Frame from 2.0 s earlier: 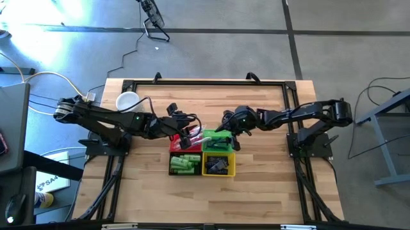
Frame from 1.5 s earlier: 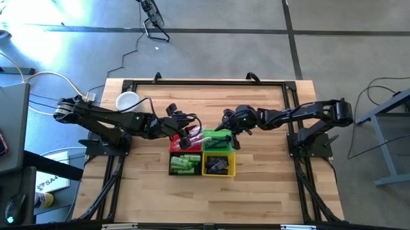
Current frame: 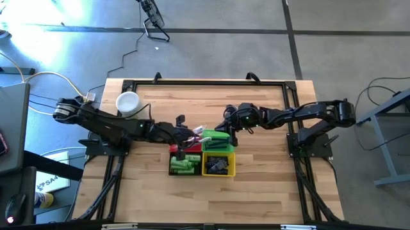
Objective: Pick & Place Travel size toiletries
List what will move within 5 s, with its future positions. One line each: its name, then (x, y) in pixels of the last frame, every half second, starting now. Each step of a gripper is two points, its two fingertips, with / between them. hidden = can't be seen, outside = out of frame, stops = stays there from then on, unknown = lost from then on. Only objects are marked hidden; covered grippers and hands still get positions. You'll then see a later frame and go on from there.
robot's left gripper: (200, 136)/(200, 141) (187, 134)/(187, 139) (172, 130)/(172, 135) (163, 128)/(163, 132) (156, 126)/(156, 131) (153, 126)/(153, 131) (154, 134)/(153, 138) (161, 138)/(161, 142) (162, 137)/(162, 142) (163, 138)/(162, 142) (164, 140)/(163, 145)
robot's right gripper: (215, 130)/(215, 129) (221, 127)/(221, 127) (224, 124)/(224, 124) stops

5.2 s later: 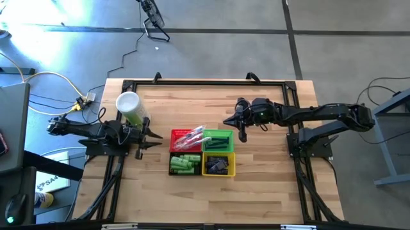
robot's right gripper: (224, 123)/(224, 122) (224, 121)/(224, 120) (231, 118)/(231, 117) (242, 118)/(242, 118) (259, 118)/(259, 118) (267, 118)/(267, 117) (273, 117)/(273, 117) (269, 118)/(269, 118) (260, 121)/(260, 121) (258, 125)/(258, 124) (257, 125)/(257, 125)

